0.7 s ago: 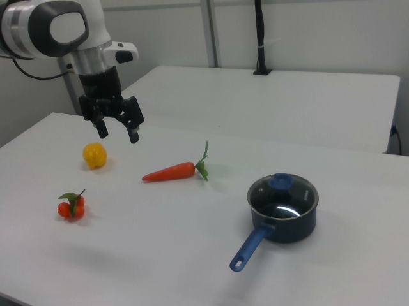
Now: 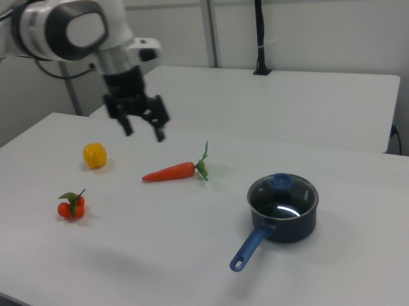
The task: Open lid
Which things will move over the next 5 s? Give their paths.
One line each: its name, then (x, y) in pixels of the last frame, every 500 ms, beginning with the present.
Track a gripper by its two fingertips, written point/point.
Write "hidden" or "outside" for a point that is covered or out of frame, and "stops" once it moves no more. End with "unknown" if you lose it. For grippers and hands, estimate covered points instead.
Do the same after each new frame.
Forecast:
glass lid with blue knob: (282, 196) (282, 196) (282, 196) (282, 196) (282, 196) (282, 197) (282, 195) (268, 184) (223, 182) (176, 193) (168, 197)
gripper: (163, 140)/(133, 135) (238, 152)/(207, 143) (280, 172)/(249, 160) (299, 182)/(269, 171) (297, 188)/(268, 177) (294, 190)/(269, 181) (291, 190)/(273, 182) (288, 177)/(270, 169) (226, 172)/(210, 166) (179, 189)/(164, 184) (169, 192)/(154, 187)

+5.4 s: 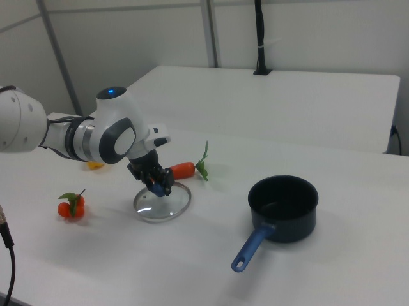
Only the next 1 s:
gripper: (169, 194)/(153, 190) (171, 190)/(148, 184) (159, 163)/(136, 157)

